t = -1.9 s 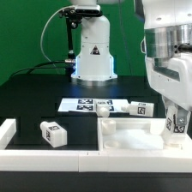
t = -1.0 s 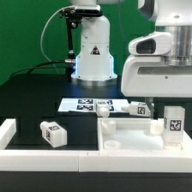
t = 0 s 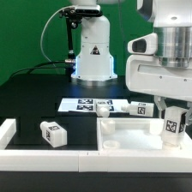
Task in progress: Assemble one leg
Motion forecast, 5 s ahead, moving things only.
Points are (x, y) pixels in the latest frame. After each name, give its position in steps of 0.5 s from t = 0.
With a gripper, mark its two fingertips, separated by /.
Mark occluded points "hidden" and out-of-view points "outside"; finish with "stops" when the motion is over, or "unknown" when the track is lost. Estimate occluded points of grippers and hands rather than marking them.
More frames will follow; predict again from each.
gripper: (169, 119)/(183, 122) (173, 119)/(180, 123) (163, 115)/outside (158, 117)/outside (167, 119)/(184, 120) (169, 118)/(183, 122) (174, 118)/(180, 123) (164, 116)/(190, 124) (159, 118)/outside (161, 120)/outside (169, 119)/(183, 123)

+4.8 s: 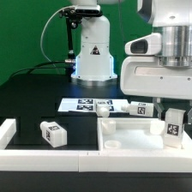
white table leg with tags: (174, 129) (174, 130) (174, 130) (174, 130) (174, 130) (171, 130) (170, 130) (173, 131) (175, 131) stops
gripper: (168, 120)/(184, 122) (170, 120)/(180, 124) (173, 120)/(177, 125) (162, 119)/(186, 126) (156, 120)/(190, 125) (156, 123)/(184, 125) (163, 123)/(178, 125) (171, 123)/(178, 127) (171, 122)/(180, 129) (163, 123)/outside (164, 124)/outside

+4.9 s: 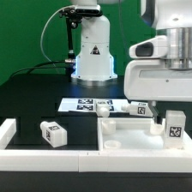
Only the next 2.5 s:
gripper: (164, 124)/outside (168, 125)/(185, 127) (168, 124)/(178, 128) (174, 124)/(176, 129) (175, 121)/(178, 130) (181, 100)/(188, 107)

